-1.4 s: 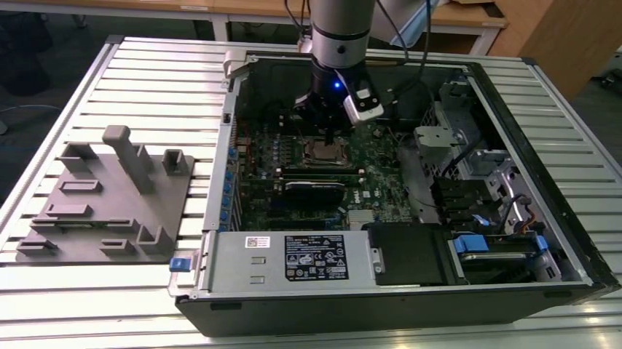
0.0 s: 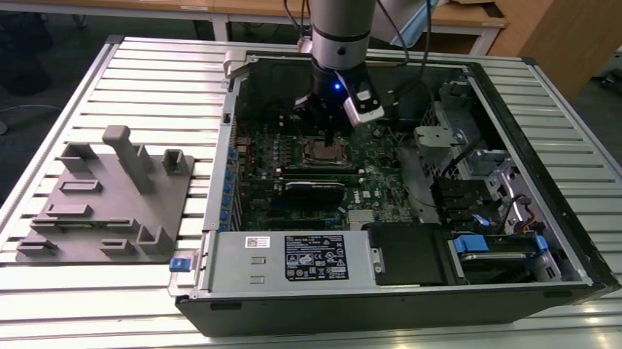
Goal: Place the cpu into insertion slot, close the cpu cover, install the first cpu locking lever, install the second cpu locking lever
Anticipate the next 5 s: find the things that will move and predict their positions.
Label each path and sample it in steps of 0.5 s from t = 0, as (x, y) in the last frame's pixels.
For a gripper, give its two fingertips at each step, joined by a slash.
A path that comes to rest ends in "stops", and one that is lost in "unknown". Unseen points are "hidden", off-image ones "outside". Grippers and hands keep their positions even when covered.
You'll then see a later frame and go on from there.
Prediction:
gripper: (328, 144)/(328, 144) (328, 145)/(328, 145) (329, 147)/(329, 147) (329, 148)/(329, 148) (329, 148)/(329, 148) (326, 148)/(326, 148) (323, 148)/(323, 148) (322, 148)/(322, 148) (319, 148)/(319, 148) (317, 148)/(317, 148) (314, 149)/(314, 149)

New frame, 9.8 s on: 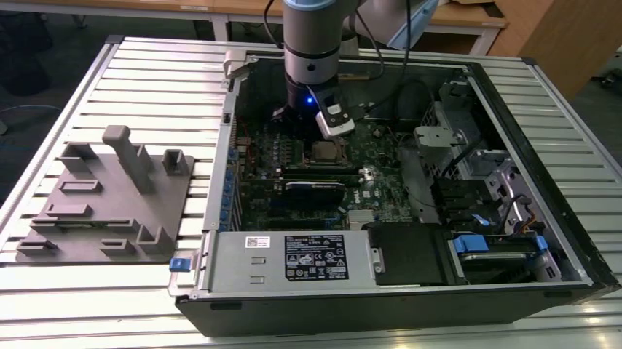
gripper: (308, 153)/(308, 153) (308, 153)/(308, 153) (308, 154)/(308, 154) (308, 153)/(308, 153) (308, 150)/(308, 150) (309, 146)/(309, 146) (309, 145)/(309, 145) (314, 145)/(314, 145) (320, 146)/(320, 146) stops

